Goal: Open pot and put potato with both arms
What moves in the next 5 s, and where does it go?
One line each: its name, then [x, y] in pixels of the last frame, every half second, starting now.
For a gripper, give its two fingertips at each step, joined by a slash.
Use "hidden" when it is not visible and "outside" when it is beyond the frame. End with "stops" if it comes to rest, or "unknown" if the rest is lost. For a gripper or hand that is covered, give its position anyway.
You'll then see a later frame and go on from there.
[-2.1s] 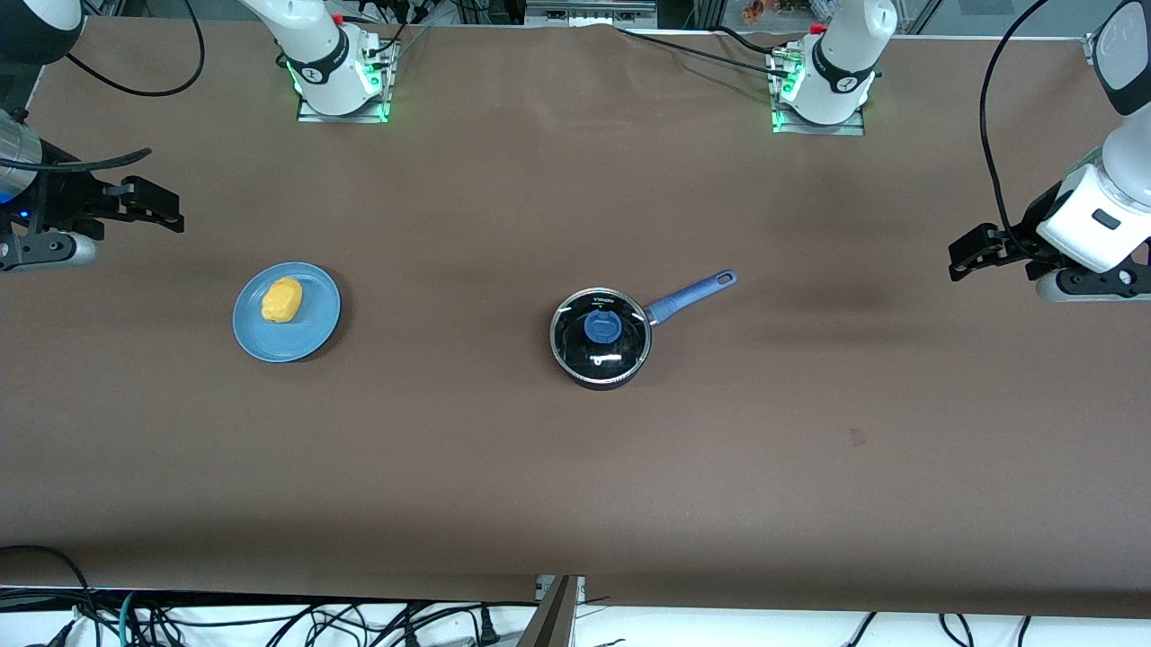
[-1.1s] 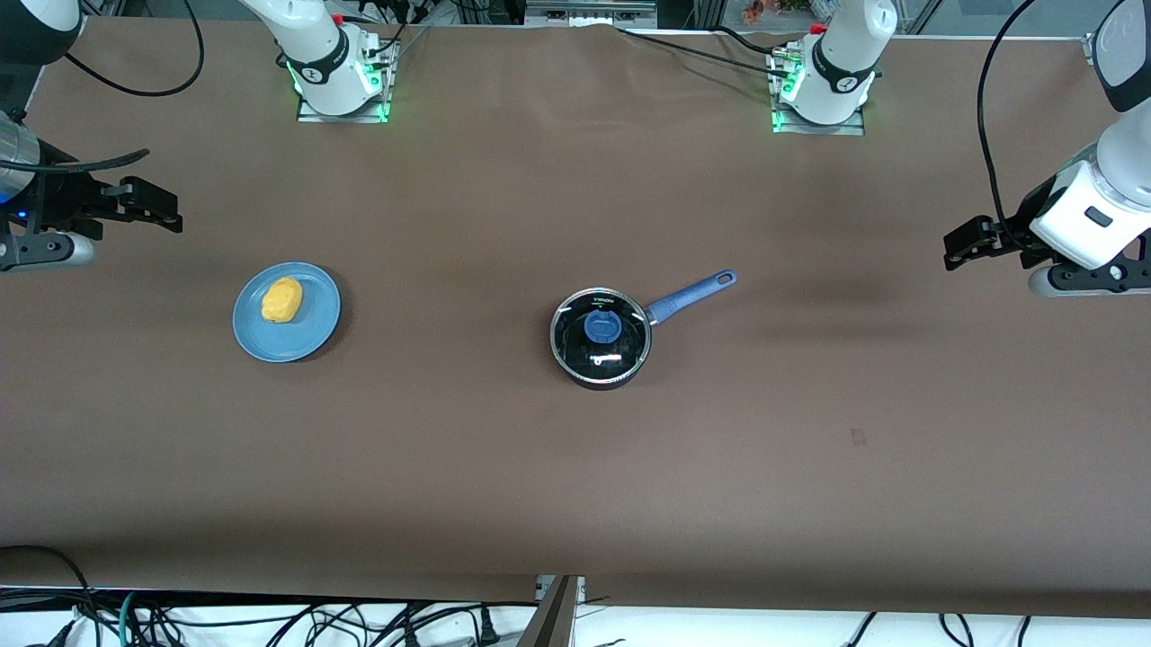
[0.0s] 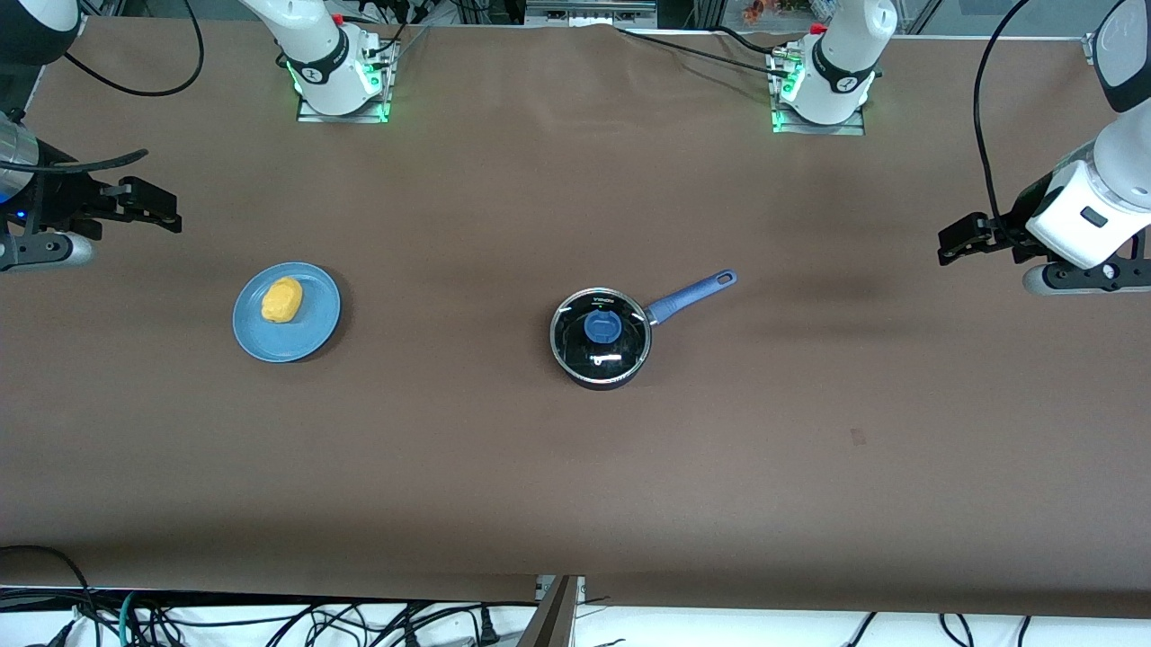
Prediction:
glass lid with blue knob: [601, 334] [601, 334] [601, 334] [601, 334] [601, 334] [601, 334] [601, 334] [602, 334] [604, 333] [610, 334] [627, 340]
robot's left gripper: [943, 258]/[1011, 256] [938, 259]/[1005, 257] [922, 254]/[989, 252] [757, 270]/[817, 261] [619, 290]/[671, 280] [564, 298]/[614, 285] [569, 324]/[618, 311] [577, 331]/[623, 317] stops
robot's right gripper: [103, 232]/[176, 226] [103, 232]/[176, 226] [105, 235]/[177, 229] [124, 258]/[190, 254] [176, 302]/[233, 299] [228, 326]/[278, 328] [253, 319]/[299, 323] [259, 303]/[304, 308] [261, 297]/[305, 303] [270, 299]/[298, 303] [265, 304]/[293, 308]

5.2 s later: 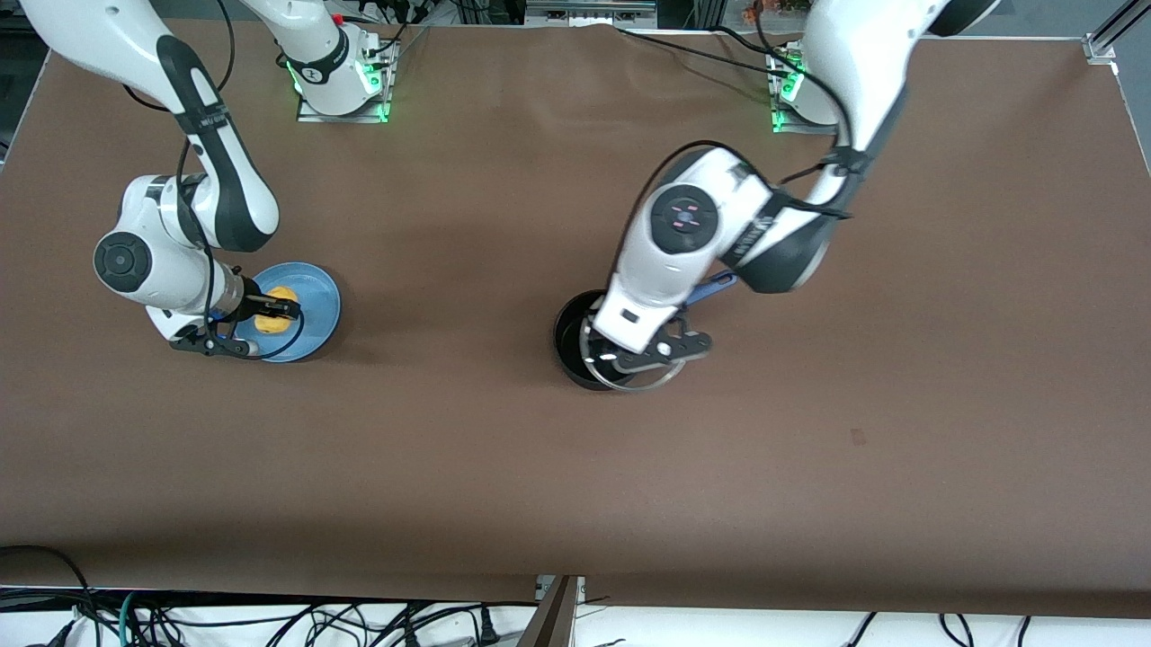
yellow potato: [275, 309] [372, 304] [481, 302] [572, 312] [592, 324] [602, 340] [612, 345] stops
glass lid with blue knob: [633, 341] [763, 358] [855, 369] [880, 367] [880, 358] [857, 346] [848, 343] stops
robot's left gripper: [605, 334]/[638, 327] [742, 352]/[779, 351] [848, 362]/[883, 367] [866, 353]/[897, 359] [866, 348]/[894, 353] [837, 333]/[863, 338] [840, 336]/[883, 345] [881, 306]/[937, 322] [848, 266]/[913, 279] [887, 259]/[957, 265] [886, 259]/[955, 265]
robot's right gripper: [262, 311]/[292, 314] [325, 310]/[358, 315] [476, 299]/[508, 307] [567, 307]/[597, 313] [583, 319]/[612, 325] [585, 327]/[616, 333] [557, 334]/[605, 342] [449, 336]/[506, 335] [273, 313]/[340, 306] [112, 246]/[188, 246] [89, 230]/[168, 232]

